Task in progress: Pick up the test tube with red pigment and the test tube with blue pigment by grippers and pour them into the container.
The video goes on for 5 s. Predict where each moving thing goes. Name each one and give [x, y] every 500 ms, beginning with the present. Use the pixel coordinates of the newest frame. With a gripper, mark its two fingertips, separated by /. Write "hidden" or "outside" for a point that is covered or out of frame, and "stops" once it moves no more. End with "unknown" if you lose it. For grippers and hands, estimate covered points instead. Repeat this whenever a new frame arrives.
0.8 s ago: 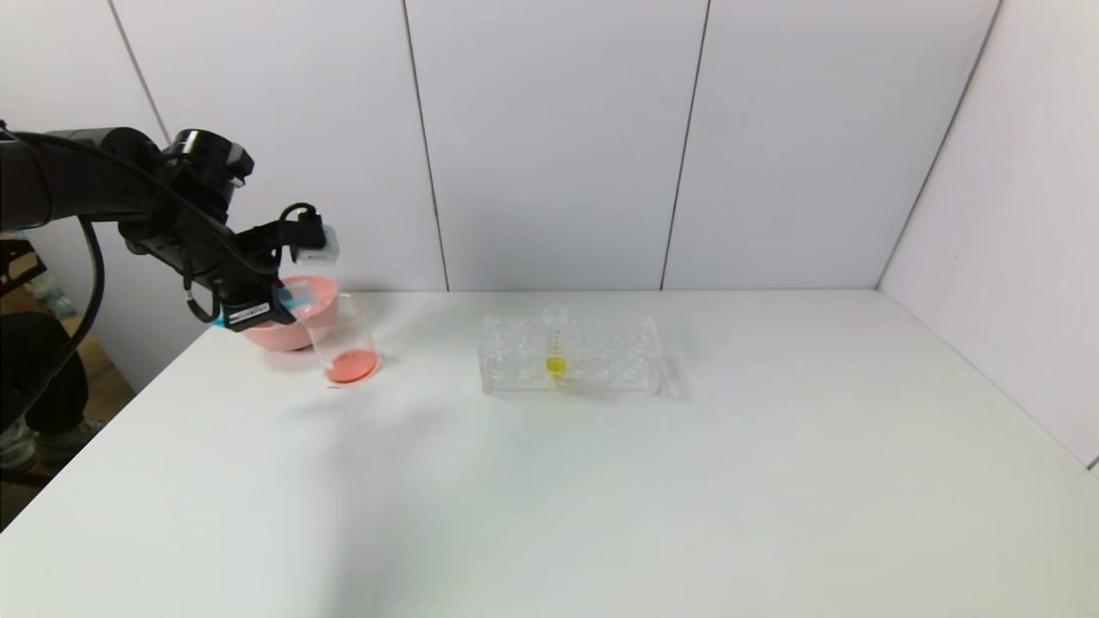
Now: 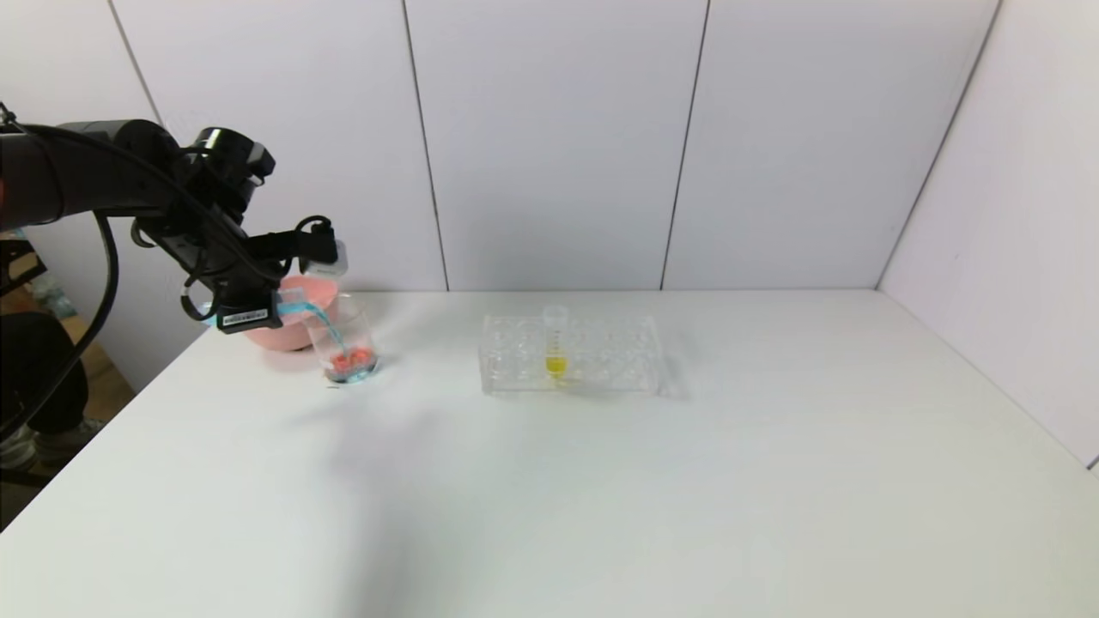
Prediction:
clear test tube for blue pigment: [256, 306] [242, 297] [237, 290] [249, 287] [242, 273] [234, 258] [229, 246] [237, 254] [253, 266] [261, 273] [285, 298]
robot's left gripper: [273, 302]/[275, 319] [261, 297]/[262, 314] [256, 287]/[256, 305] [273, 287]/[275, 305] [307, 240]/[318, 252] [285, 201]/[303, 203] [231, 216]/[252, 213] [225, 215]/[245, 212] [236, 225]/[254, 221] [235, 230]/[259, 226] [209, 234]/[277, 221]

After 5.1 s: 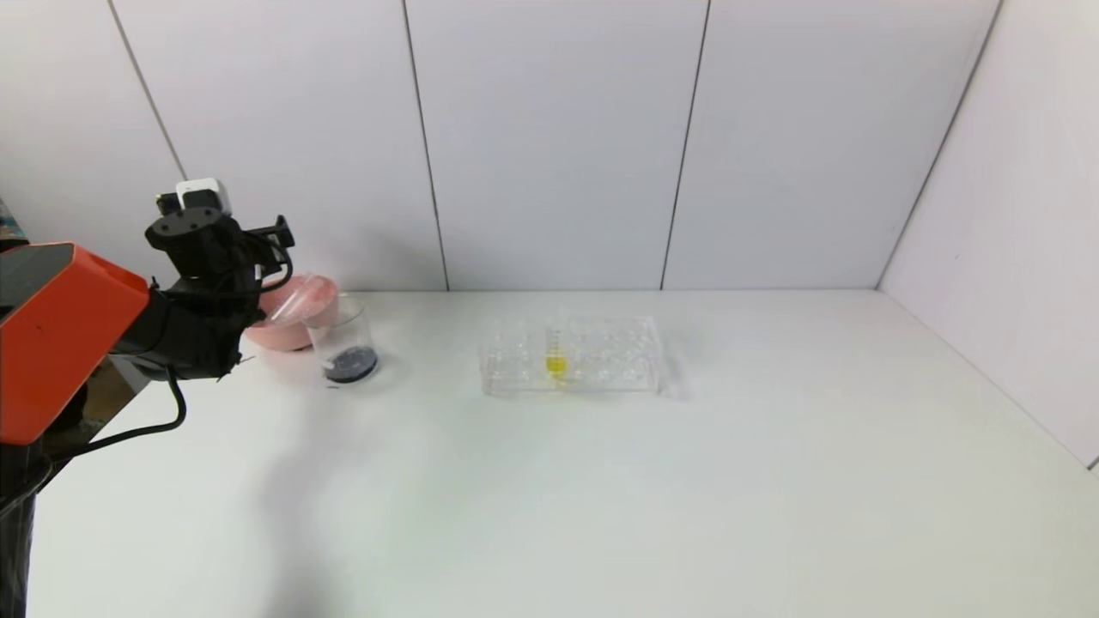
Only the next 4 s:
robot's left gripper: [206, 233]/[278, 219] [200, 224]/[276, 213] [161, 246]/[246, 240] [59, 264]/[166, 263] outside/[2, 393] outside outside outside outside

